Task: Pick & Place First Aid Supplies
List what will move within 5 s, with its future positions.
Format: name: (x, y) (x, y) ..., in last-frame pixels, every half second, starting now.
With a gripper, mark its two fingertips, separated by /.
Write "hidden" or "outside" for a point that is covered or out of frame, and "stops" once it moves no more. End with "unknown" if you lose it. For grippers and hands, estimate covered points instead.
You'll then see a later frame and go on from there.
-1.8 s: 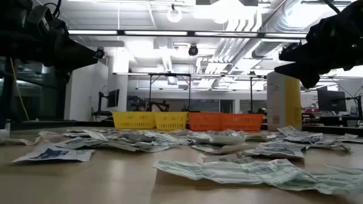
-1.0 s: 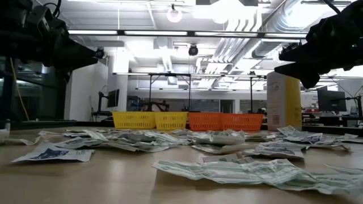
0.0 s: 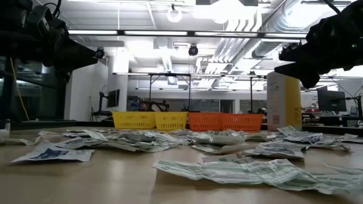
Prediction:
robot's right gripper: (279, 60)/(275, 71) (279, 60)/(275, 71) (279, 60)/(275, 71) (279, 60)/(275, 71) (279, 57)/(275, 69) (278, 51)/(279, 65) (275, 53)/(277, 63) (280, 81)/(282, 86) (285, 98)/(295, 103) (287, 112)/(303, 117) (279, 126)/(295, 133)

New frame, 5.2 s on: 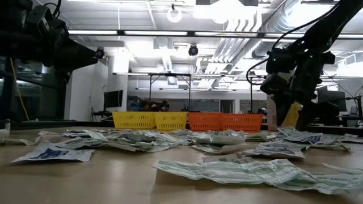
white gauze packet: (289, 131) (288, 132) (283, 129) (268, 114) (253, 98) (239, 92) (239, 102) (243, 107) hidden hidden hidden
robot's right gripper: (279, 126)/(294, 133) (283, 127)/(290, 130) (285, 128)/(286, 128) (274, 106)/(274, 106) (254, 82)/(254, 82) (234, 86)/(234, 86) (232, 95)/(232, 95) (236, 106)/(236, 106) (234, 107)/(233, 106) (235, 95)/(239, 95) (254, 90)/(261, 92)

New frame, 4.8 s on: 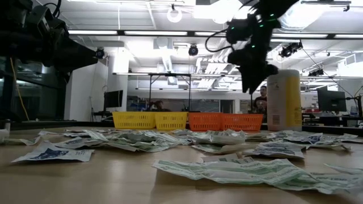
flat white packet: (343, 137) (343, 137) (343, 137) (343, 137) (343, 137) (343, 137) (342, 138) (335, 137) (321, 128) (287, 101) (269, 105)
robot's right gripper: (246, 92)/(252, 94) (263, 93)/(273, 99) (301, 112)/(312, 117) (339, 119)/(353, 122) (339, 124)/(354, 126) (337, 133)/(353, 137) (338, 138)/(352, 141) (350, 141)/(351, 141) (330, 123)/(330, 123) (297, 87)/(297, 87) (255, 82)/(255, 82)

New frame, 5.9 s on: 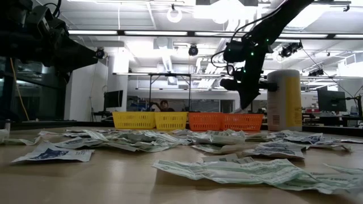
small wrapped bandage: (280, 134) (280, 134) (280, 134) (280, 134) (280, 134) (274, 128) (268, 122) (263, 116) (221, 88) (205, 103) (209, 113)
robot's right gripper: (243, 109)/(243, 109) (239, 106)/(245, 106) (250, 95)/(256, 96) (286, 112)/(284, 113) (287, 124)/(284, 124) (288, 133)/(285, 133) (285, 136)/(285, 136) (261, 117)/(261, 117) (218, 87)/(218, 87) (207, 108)/(207, 108) (210, 115)/(210, 115)

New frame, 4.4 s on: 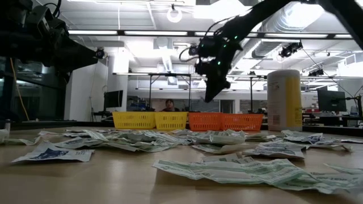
small wrapped bandage: (204, 100) (209, 113) hidden hidden hidden hidden hidden hidden hidden hidden hidden
robot's right gripper: (206, 103)/(206, 103) (210, 115)/(210, 114) (209, 109)/(210, 109) (213, 71)/(214, 73) (224, 66)/(226, 70) (257, 49)/(257, 55) (275, 61)/(274, 69) (296, 100)/(301, 107) (304, 109)/(309, 113) (310, 115)/(309, 115) (316, 123)/(314, 122)

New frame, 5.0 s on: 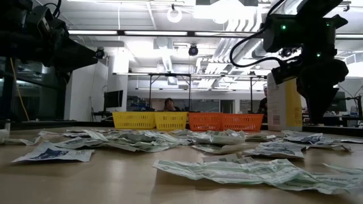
small white sachet: (322, 139) (322, 139) (322, 139) (322, 139) (317, 135) (289, 112) (250, 82) (209, 82) (181, 95) (176, 106) hidden
robot's right gripper: (316, 123)/(314, 122) (323, 134)/(321, 133) (319, 135)/(318, 134) (325, 144)/(324, 144) (322, 143)/(322, 143) (287, 112)/(287, 112) (251, 83)/(251, 83) (210, 82)/(210, 82) (181, 96)/(181, 96) (179, 103)/(180, 103) (178, 92)/(183, 95)

